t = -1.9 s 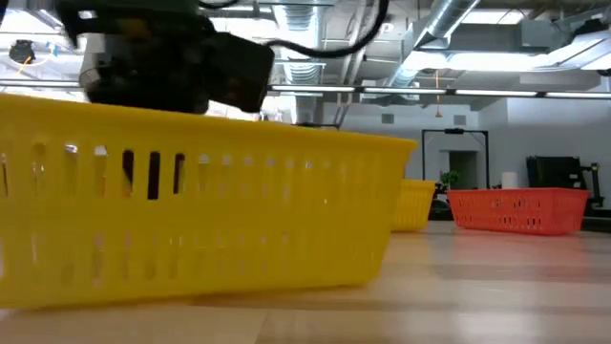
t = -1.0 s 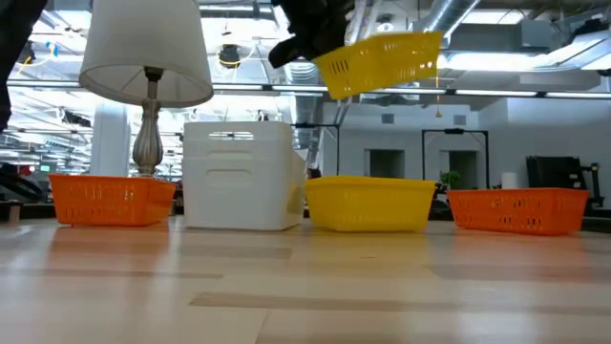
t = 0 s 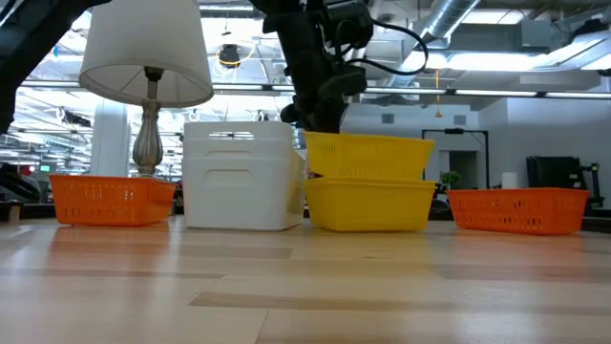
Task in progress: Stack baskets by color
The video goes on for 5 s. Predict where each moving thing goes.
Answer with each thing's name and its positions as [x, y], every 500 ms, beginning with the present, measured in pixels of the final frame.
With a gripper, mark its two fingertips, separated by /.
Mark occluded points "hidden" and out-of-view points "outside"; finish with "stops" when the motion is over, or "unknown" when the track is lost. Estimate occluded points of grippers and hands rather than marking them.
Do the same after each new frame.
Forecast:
yellow slotted basket: [368, 159] [373, 157] [369, 162] [369, 165] [369, 166] [367, 166] [367, 166] [370, 159] [364, 161] [367, 169] [366, 190]
robot's left gripper: [334, 157]/[334, 157] [338, 156]/[338, 156] [340, 155]/[342, 155] [326, 160]/[335, 158] [371, 137]/[377, 133] [386, 110]/[393, 102] [367, 150]/[374, 144] [375, 133]/[375, 133] [363, 138]/[363, 138] [372, 138]/[372, 138] [362, 161]/[367, 162]

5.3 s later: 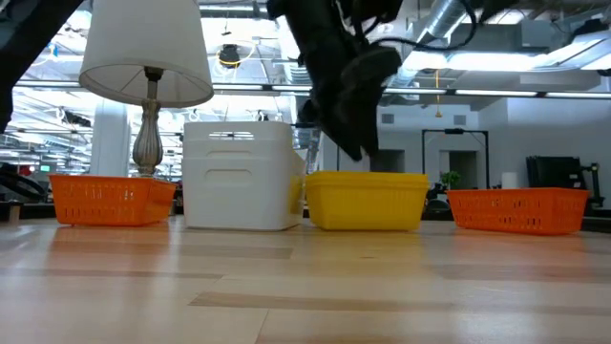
orange slotted basket: hidden hidden hidden hidden hidden [559, 215] [543, 214] [533, 214] [524, 202] [479, 203] [419, 133]
robot's left gripper: [359, 161]/[372, 158] [338, 91]/[350, 84] [336, 32]/[346, 15] outside outside outside outside [462, 89]/[464, 70] [461, 177]/[463, 172] [434, 220]/[434, 220] [367, 176]/[367, 176]
robot's right gripper: [463, 14]/[475, 27] [483, 87]/[495, 87] [604, 99]/outside outside outside outside outside outside outside outside [563, 102]/[582, 107]

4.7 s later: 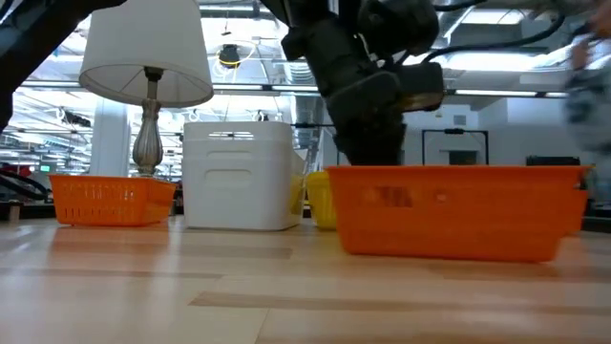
orange slotted basket: [454, 212] [391, 89] [312, 15] [268, 1] [260, 1] [263, 2] [269, 2] stops
orange slotted basket: [517, 210] [517, 210] [517, 210] [515, 208] [501, 203] [489, 209] [489, 209] [489, 209] [489, 209] [489, 209] [513, 210]
robot's left gripper: [407, 215]/[407, 215] [352, 120]/[352, 119] [290, 30]/[290, 30] outside outside outside outside stops
robot's right gripper: outside [520, 104]/[541, 104] [488, 130]/[502, 124] [513, 173]/[514, 173] [544, 207]/[545, 207] [605, 154]/[605, 154] [481, 132]/[481, 132] [549, 168]/[549, 168] [471, 81]/[472, 82] [484, 151]/[485, 151] [541, 173]/[541, 173]

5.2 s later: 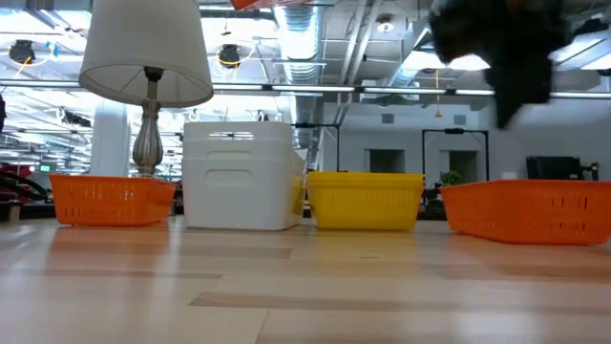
orange slotted basket: [529, 211] [529, 211] [529, 211] [529, 211] [529, 211] [529, 211] [536, 212] [549, 214] [540, 214] [495, 212] [441, 210]
robot's left gripper: outside outside outside outside outside outside outside outside outside outside [244, 7]/[244, 7]
robot's right gripper: [505, 124]/[505, 125] [478, 110]/[478, 110] [523, 170]/[523, 169] [517, 179]/[517, 179] [485, 156]/[485, 156] [463, 171]/[463, 171] [494, 200]/[495, 200] [486, 132]/[486, 132] [594, 178]/[594, 178] [385, 108]/[385, 108] [579, 159]/[579, 159]

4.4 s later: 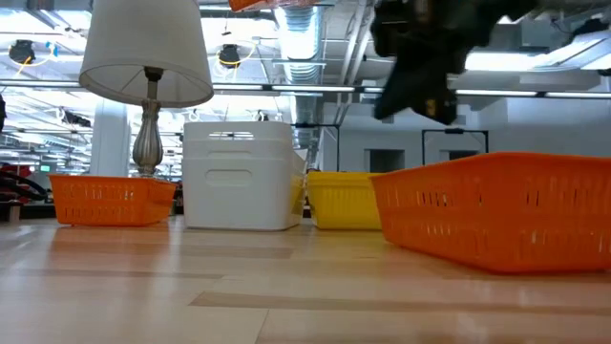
orange slotted basket: [271, 2] [269, 3] [267, 4] hidden hidden hidden [327, 38] [332, 74] [334, 107] [325, 128] [317, 149]
orange slotted basket: [506, 212] [451, 211] [397, 209] [366, 208] [349, 208] [349, 208] [349, 208] [349, 208] [347, 208] [333, 208] [320, 208]
robot's left gripper: outside [244, 6]/[244, 6] [245, 6]/[245, 6] [245, 2]/[245, 2] outside [278, 26]/[278, 26] [355, 61]/[355, 61] [345, 90]/[345, 90] [349, 122]/[349, 122] [345, 134]/[345, 134] [336, 139]/[324, 136]
robot's right gripper: [390, 112]/[390, 112] [550, 153]/[550, 153] [497, 190]/[498, 191] [390, 125]/[390, 126] [442, 15]/[442, 17] [477, 2]/[476, 4] [484, 7]/[484, 9] [485, 10]/[485, 12] [484, 13]/[484, 15] stops

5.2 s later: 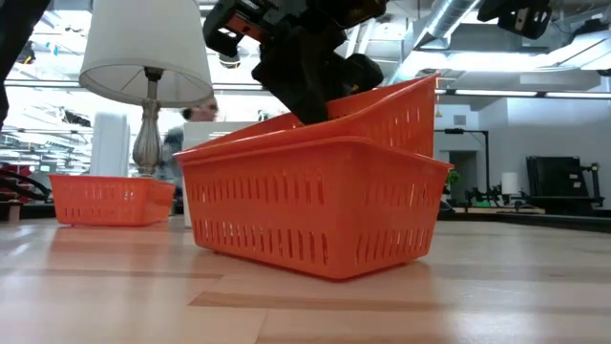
orange slotted basket: [313, 158] [320, 159] [327, 160] [336, 158] [333, 117] [331, 107] [325, 112] [318, 121] [310, 132] [304, 145] [304, 165]
orange slotted basket: [314, 207] [319, 207] [324, 207] [331, 208] [330, 208] [329, 207] [329, 207] [326, 207] [319, 207] [313, 207] [310, 207]
robot's left gripper: [343, 142]/[325, 137] [363, 105]/[362, 105] [366, 104]/[353, 101] [356, 124]/[347, 123] [340, 101]/[340, 101] [341, 100]/[341, 100] [339, 102]/[339, 102] [334, 109]/[334, 109] [330, 107]/[330, 107] [319, 135]/[319, 135] [325, 145]/[315, 141]

